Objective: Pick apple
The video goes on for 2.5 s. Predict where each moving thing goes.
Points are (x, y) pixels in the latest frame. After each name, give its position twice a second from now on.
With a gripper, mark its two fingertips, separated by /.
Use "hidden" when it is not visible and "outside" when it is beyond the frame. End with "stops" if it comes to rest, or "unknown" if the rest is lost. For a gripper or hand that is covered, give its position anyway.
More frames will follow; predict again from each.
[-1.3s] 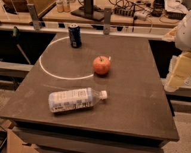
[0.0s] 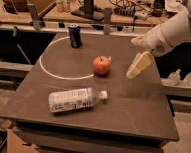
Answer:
red apple: (102, 65) (102, 65) (102, 65) (101, 66) (99, 69) (100, 63)
robot gripper: (128, 76)/(132, 41) (119, 76)/(121, 43) (110, 76)/(110, 45) (101, 74)/(101, 53) (97, 74)/(96, 59) (98, 68)/(97, 53)

